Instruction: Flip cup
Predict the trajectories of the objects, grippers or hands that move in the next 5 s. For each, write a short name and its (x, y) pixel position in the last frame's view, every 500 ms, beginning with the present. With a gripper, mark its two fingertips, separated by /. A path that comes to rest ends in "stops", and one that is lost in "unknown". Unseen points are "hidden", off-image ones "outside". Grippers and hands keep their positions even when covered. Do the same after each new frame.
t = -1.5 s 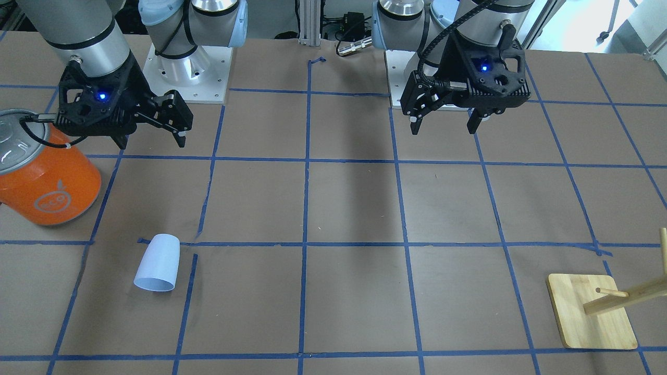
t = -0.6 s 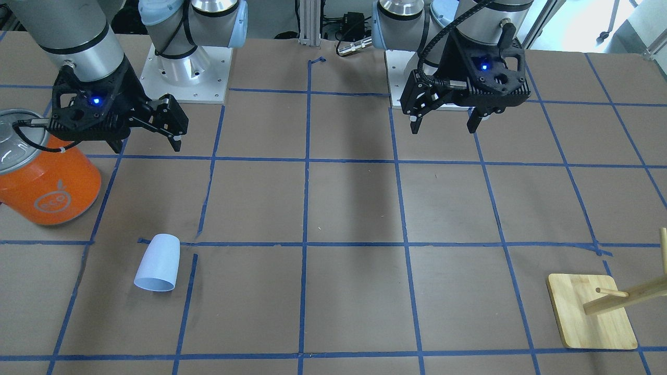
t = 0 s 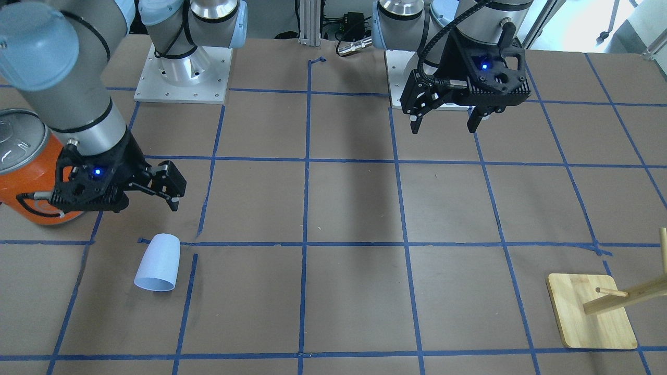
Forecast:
light blue cup: (157, 262) (157, 262) (157, 262) (158, 262) (159, 262) (159, 262) (160, 262) (160, 262) (169, 255) (185, 247) (238, 234)
robot's right gripper: (174, 205)/(122, 206) (159, 249)/(112, 247) (169, 265)/(126, 263) (177, 275)/(136, 273) (179, 279)/(139, 277) (180, 280)/(141, 278) (177, 280)/(147, 279) (171, 278)/(156, 277) (170, 271)/(158, 270) (194, 263)/(181, 264) (249, 243)/(237, 249)

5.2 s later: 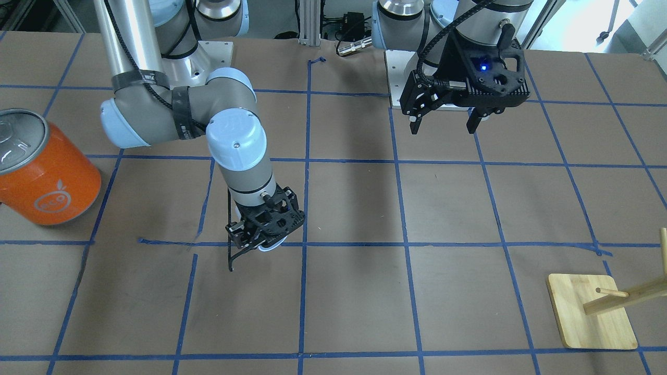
light blue cup: (265, 228) (273, 225) (282, 222) (297, 226) (311, 230) (325, 234) (326, 235) (327, 236) (328, 237) (331, 239) (333, 240)
robot's right gripper: (276, 233)/(266, 240) (291, 230)/(283, 238) (299, 227)/(293, 236) (311, 227)/(308, 237) (326, 227)/(326, 237) (340, 233)/(340, 243) (344, 234)/(344, 244) (343, 234)/(344, 244) (343, 234)/(343, 244) (344, 233)/(345, 248) (343, 224)/(345, 257)

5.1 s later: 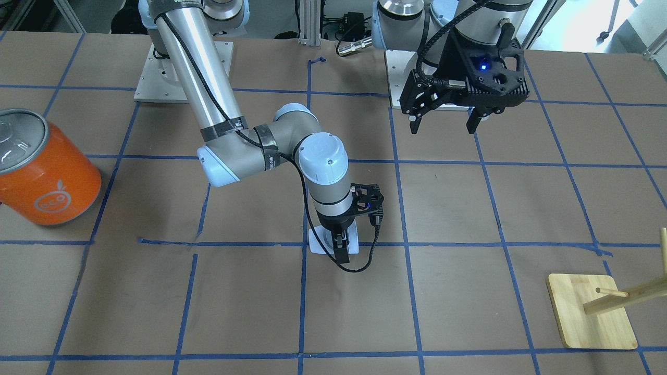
robot's left gripper: (466, 131)/(414, 132) (466, 132)/(414, 132) (466, 132)/(414, 133) (466, 132)/(414, 132) (462, 141)/(411, 140) (445, 190)/(398, 188) (419, 232)/(377, 228) (395, 240)/(361, 234) (372, 253)/(345, 245) (362, 250)/(337, 245) (347, 246)/(330, 243)
robot's right gripper: (342, 225)/(345, 258) (335, 229)/(336, 262) (330, 227)/(329, 261) (311, 216)/(307, 252) (273, 200)/(261, 238) (229, 171)/(202, 208) (208, 125)/(167, 155) (201, 101)/(148, 119) (190, 111)/(132, 114) (182, 117)/(125, 116) (182, 118)/(125, 116)

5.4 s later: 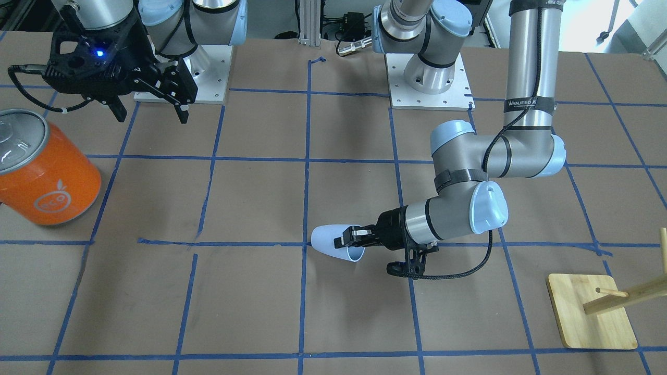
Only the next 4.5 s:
light blue cup: (338, 242) (364, 264) (419, 280) (477, 295) stops
robot's left gripper: (337, 245)/(334, 244) (355, 263)/(353, 263) (420, 287)/(418, 288) (465, 298)/(462, 298) (471, 302)/(468, 302) (471, 301)/(469, 301) (476, 298)/(462, 300) (487, 281)/(442, 285) (454, 201)/(404, 200) (453, 149)/(401, 148)

